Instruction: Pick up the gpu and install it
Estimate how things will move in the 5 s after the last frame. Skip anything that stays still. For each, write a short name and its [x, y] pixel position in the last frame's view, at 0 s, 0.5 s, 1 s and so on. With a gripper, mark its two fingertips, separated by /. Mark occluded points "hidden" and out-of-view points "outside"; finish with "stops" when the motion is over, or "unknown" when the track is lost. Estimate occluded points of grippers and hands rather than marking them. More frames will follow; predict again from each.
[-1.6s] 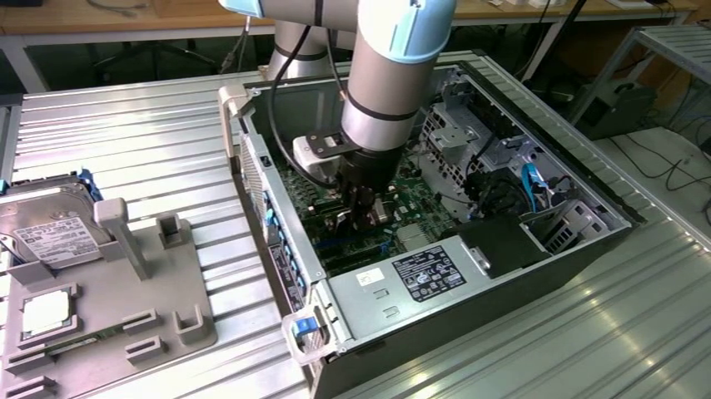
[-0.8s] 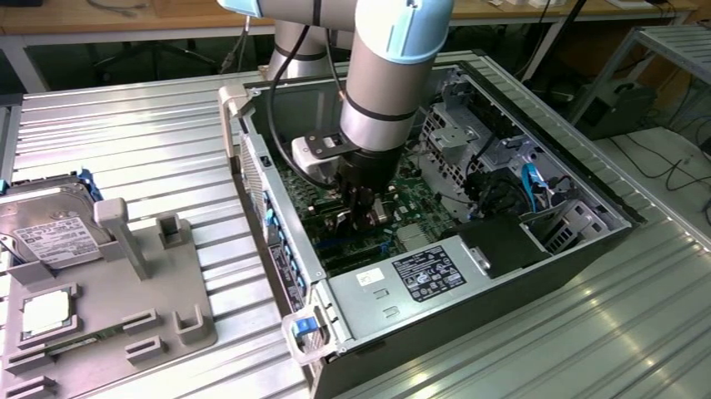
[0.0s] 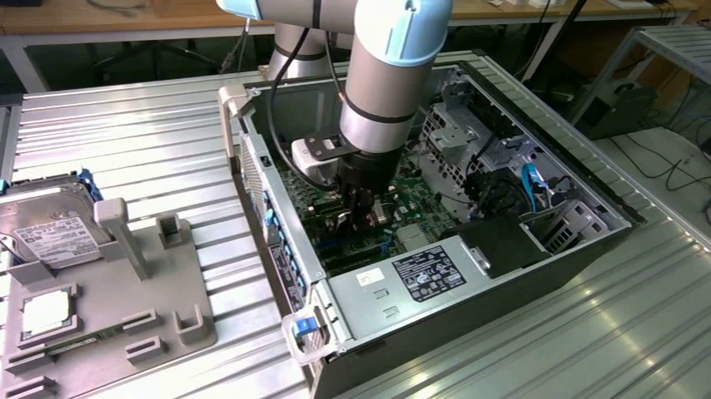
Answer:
gripper: [347, 222]/[352, 232] [347, 222]/[352, 232] [347, 222]/[352, 232] [347, 222]/[352, 232] [347, 221]/[352, 232] [348, 214]/[355, 228] [351, 203]/[359, 217] [354, 194]/[362, 208] [356, 199]/[359, 203] stops

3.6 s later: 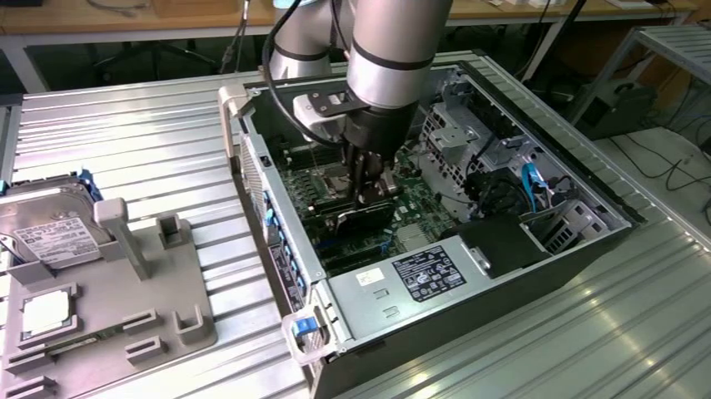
gripper: [354, 194]/[361, 208] [357, 200]/[358, 202] [357, 201]/[358, 201] [351, 202]/[352, 202] [342, 205]/[342, 205] [331, 207]/[331, 208] [327, 208]/[327, 209] [325, 211]/[326, 211] [321, 213]/[321, 213] stops

